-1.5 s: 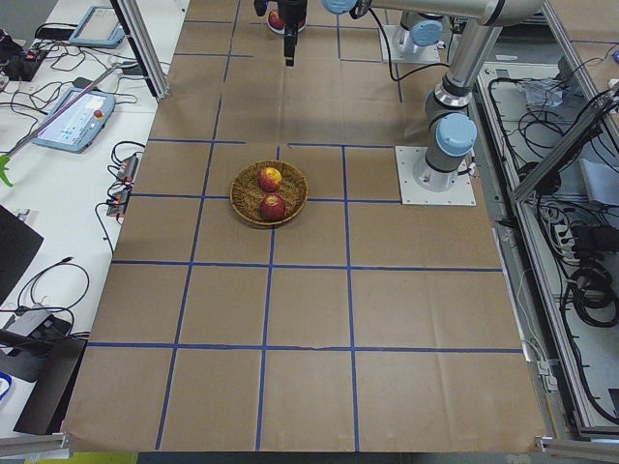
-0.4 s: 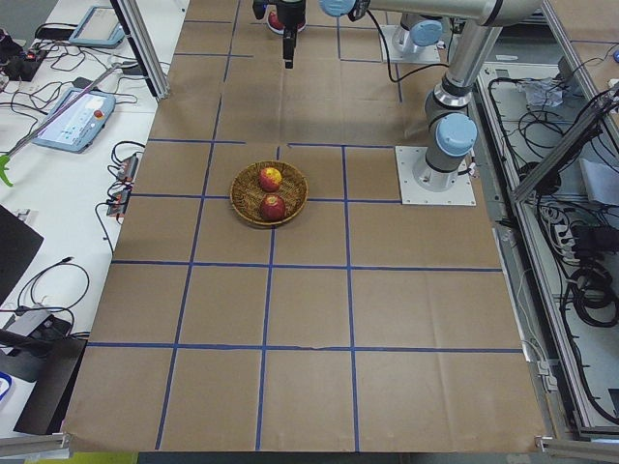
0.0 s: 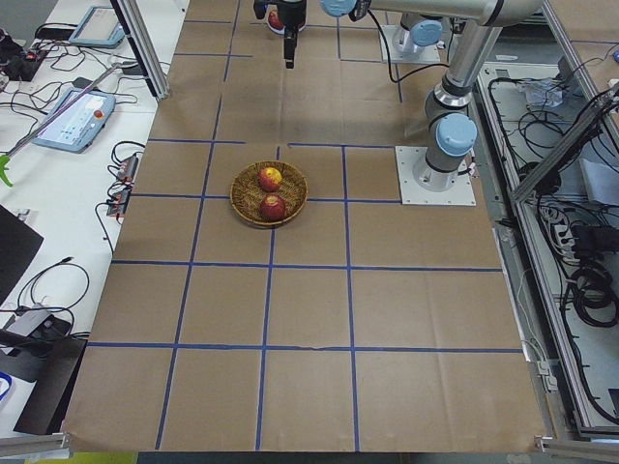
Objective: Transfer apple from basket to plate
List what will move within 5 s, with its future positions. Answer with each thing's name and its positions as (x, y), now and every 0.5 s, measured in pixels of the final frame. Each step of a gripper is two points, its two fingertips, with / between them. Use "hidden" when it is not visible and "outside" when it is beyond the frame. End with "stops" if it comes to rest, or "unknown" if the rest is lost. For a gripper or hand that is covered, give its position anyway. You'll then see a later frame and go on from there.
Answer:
red-yellow apple: (270, 179) (270, 179) (270, 179) (270, 179) (270, 179) (270, 179) (270, 179) (270, 179) (270, 178) (265, 164) (264, 136)
robot's left gripper: (290, 69)/(293, 50) (285, 81)/(292, 62) (264, 119)/(275, 99) (257, 153)/(268, 132) (261, 167)/(271, 147) (262, 178)/(275, 160) (262, 185)/(274, 167) (266, 190)/(278, 171) (267, 191)/(278, 175) (262, 175)/(268, 164) (268, 128)/(271, 117)

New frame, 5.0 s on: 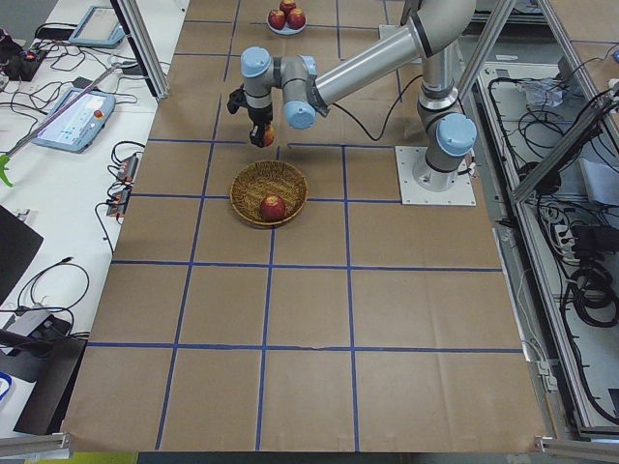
red-yellow apple: (264, 135) (270, 119) (276, 102) (282, 86) stops
robot's left gripper: (268, 127)/(271, 117) (280, 103)/(281, 94) (281, 94)/(281, 86) (282, 97)/(283, 88) (283, 98)/(284, 89) (283, 99)/(284, 88) (281, 93)/(282, 79) (273, 67)/(278, 52) (275, 59)/(285, 42) (289, 56)/(297, 37) (305, 62)/(312, 42)
robot's right gripper: outside outside outside outside outside outside outside outside outside outside (284, 40)/(288, 26)

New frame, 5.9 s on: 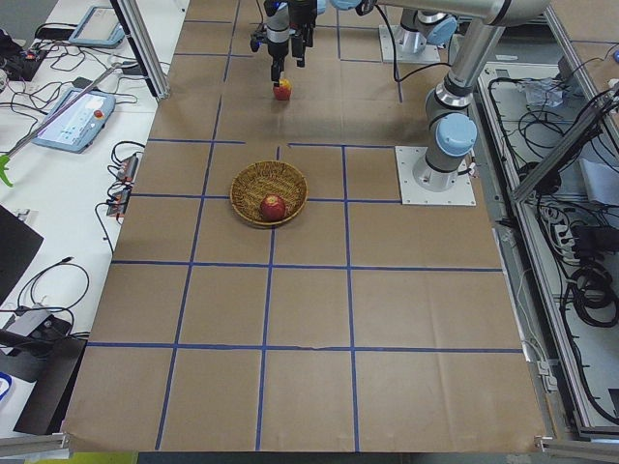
red-yellow apple: (281, 90) (281, 90) (281, 88) (276, 64) hidden hidden hidden hidden hidden hidden hidden
robot's right gripper: (278, 86)/(283, 71) (279, 94)/(283, 79) (278, 94)/(280, 84) (270, 76)/(273, 68) (270, 24)/(271, 16) outside outside (287, 5)/outside (285, 5)/outside (285, 5)/outside outside

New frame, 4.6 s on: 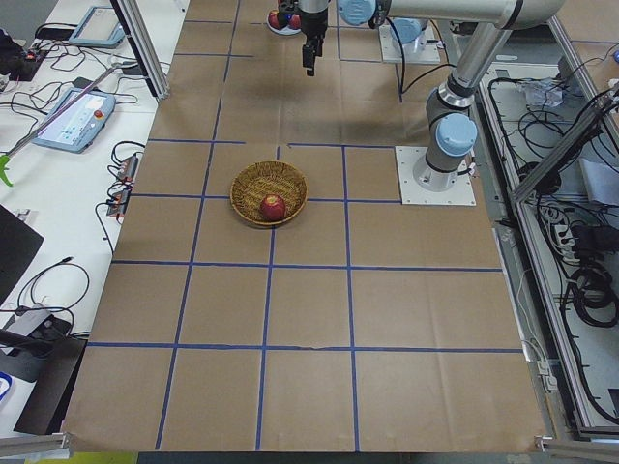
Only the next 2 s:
robot's right gripper: (285, 4)/outside outside outside outside outside

